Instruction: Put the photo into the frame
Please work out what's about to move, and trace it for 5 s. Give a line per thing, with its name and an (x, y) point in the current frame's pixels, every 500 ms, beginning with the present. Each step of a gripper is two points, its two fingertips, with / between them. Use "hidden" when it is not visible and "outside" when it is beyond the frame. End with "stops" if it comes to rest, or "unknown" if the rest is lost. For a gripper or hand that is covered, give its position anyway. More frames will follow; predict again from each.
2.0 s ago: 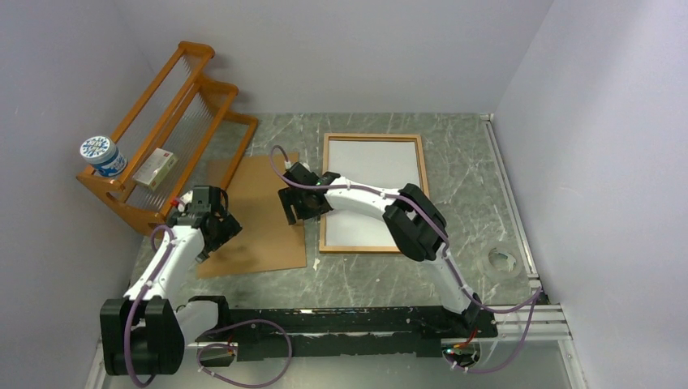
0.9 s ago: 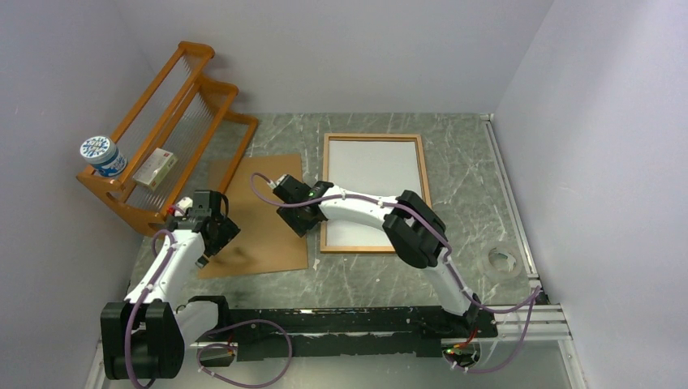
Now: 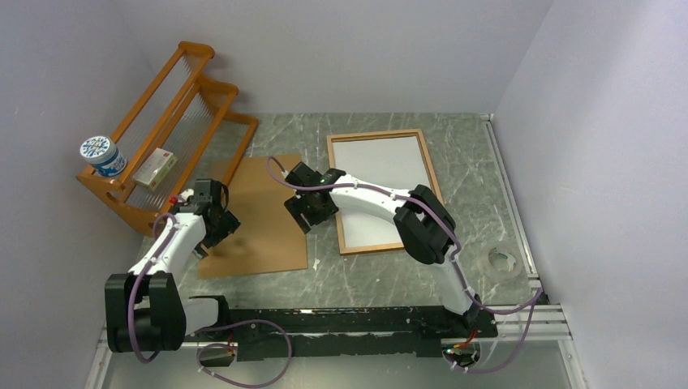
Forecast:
brown backing board: (256, 214) (256, 214) (254, 214) (253, 212) (258, 208) (261, 203) (264, 199) (265, 199) (265, 199) (270, 200) (274, 198)
robot's left gripper: (207, 253)/(230, 232) (204, 262)/(222, 237) (204, 265)/(216, 237) (205, 263)/(218, 238) (216, 262)/(229, 240) (206, 255)/(226, 232) (212, 248)/(232, 229) (216, 245)/(235, 228) (220, 242)/(238, 226) (226, 239)/(242, 227) (226, 238)/(243, 227)
robot's right gripper: (306, 232)/(324, 219) (301, 238)/(321, 226) (301, 238)/(321, 225) (303, 238)/(322, 223) (285, 269)/(298, 246) (302, 244)/(316, 223) (304, 224)/(324, 210) (297, 213)/(319, 206) (302, 215)/(324, 209) (307, 219)/(325, 218) (308, 217)/(325, 220)

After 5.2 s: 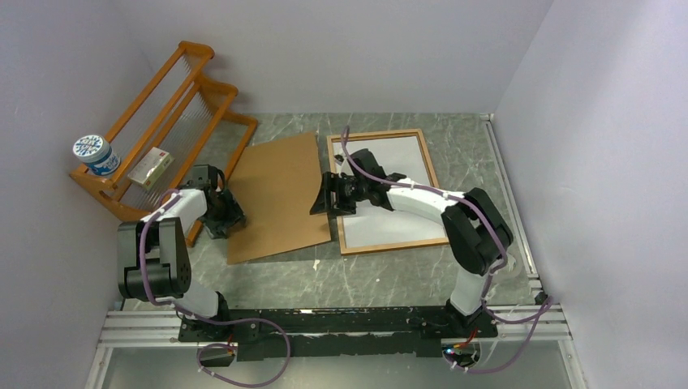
brown backing board: (275, 198) (301, 193) (316, 192) (317, 191) (314, 187) (310, 174) (310, 153) (310, 141) (310, 137) (309, 133) (295, 123)
robot's left gripper: (229, 235)/(246, 225) (253, 224)/(269, 215) (265, 222)/(280, 213) (265, 222)/(280, 213) (264, 222)/(280, 213) (261, 215)/(278, 207) (268, 162)/(287, 171) (308, 168)/(321, 192) (314, 151)/(316, 154) (315, 140)/(315, 140) (292, 104)/(292, 104)
robot's right gripper: (310, 212)/(326, 215) (337, 214)/(352, 217) (353, 208)/(372, 213) (346, 196)/(364, 201) (341, 181)/(350, 185) (337, 179)/(338, 179) (340, 150)/(340, 151) (344, 137)/(344, 137) (345, 132)/(345, 132) (341, 96)/(346, 119) (368, 73)/(375, 94)

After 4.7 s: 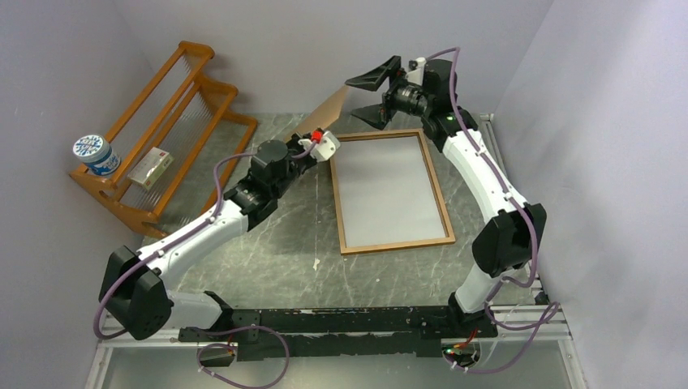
brown backing board: (308, 131) (282, 116) (310, 147) (334, 164) (349, 170) (365, 166) (381, 162) (390, 162) (389, 169) (386, 172) (386, 175)
robot's left gripper: (309, 134)/(309, 134) (288, 98)/(288, 98) (305, 124)/(305, 124) (317, 150)/(317, 150) (316, 144)/(317, 146) (284, 100)/(312, 120) (272, 112)/(304, 120) (293, 162)/(317, 163) (309, 180)/(325, 175) (319, 182)/(330, 175) (320, 182)/(330, 175)
robot's right gripper: (348, 82)/(353, 110) (373, 79)/(386, 88) (381, 106)/(407, 92) (377, 150)/(385, 124) (380, 158)/(380, 157) (384, 162)/(385, 162) (414, 127)/(414, 127) (415, 139)/(415, 139) (413, 145)/(413, 145) (411, 150)/(411, 150) (412, 153)/(412, 153)

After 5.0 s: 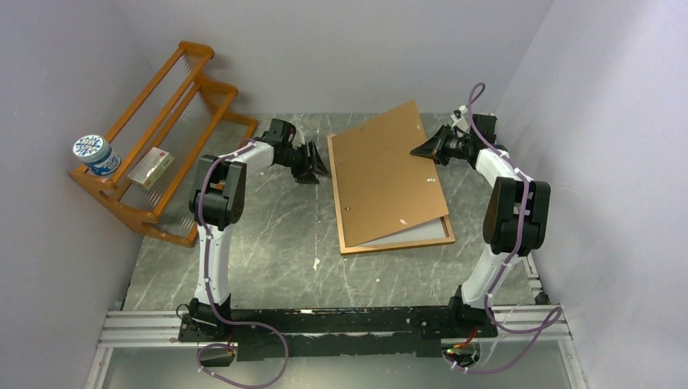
brown backing board: (386, 175) (389, 177) (387, 180) (382, 184) (356, 190) (349, 194) stops
wooden picture frame: (388, 190) (388, 190) (386, 191) (381, 192) (355, 195) (349, 196) stops
robot's left gripper: (320, 182)/(330, 175) (321, 182)/(331, 176) (324, 180)/(334, 173) (322, 178)/(331, 172) (295, 172)/(304, 166) (285, 176)/(298, 168) (285, 187)/(297, 179) (288, 197)/(296, 191) (288, 200)/(295, 196) stops
robot's right gripper: (413, 153)/(413, 153) (415, 157)/(415, 157) (411, 160)/(411, 161) (403, 166)/(405, 169) (374, 174)/(379, 180) (378, 169)/(395, 183) (388, 186)/(410, 198) (383, 203)/(406, 208) (388, 216)/(409, 217) (393, 216)/(410, 216) (396, 214)/(407, 214)

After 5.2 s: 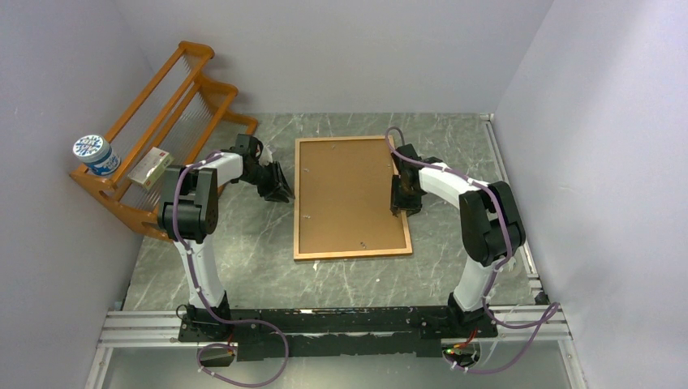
robot's right gripper: (396, 213)/(407, 214) (396, 213)/(407, 214) (399, 213)/(406, 214) (394, 209)/(412, 212) (383, 170)/(403, 174) (386, 162)/(401, 164) (387, 162)/(402, 165) (390, 165)/(397, 166) (392, 165)/(398, 165) (381, 155)/(397, 159) (326, 202)/(331, 203)

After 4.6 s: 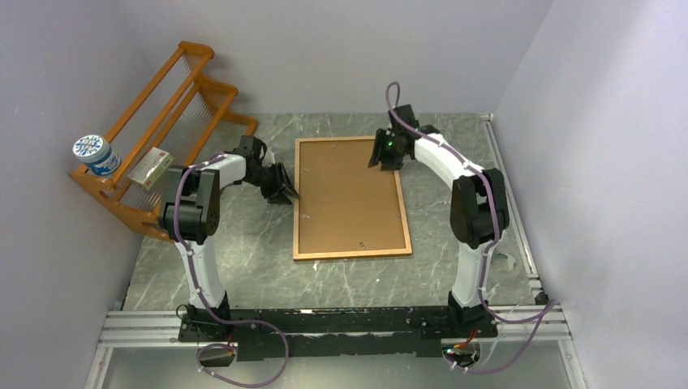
robot's right gripper: (369, 166)/(380, 169) (318, 207)/(322, 208) (308, 214)/(309, 214) (303, 217)/(305, 218) (302, 216)/(304, 216) (315, 179)/(323, 182) (311, 164)/(321, 166) (305, 165)/(313, 167) (302, 168)/(308, 170) stops

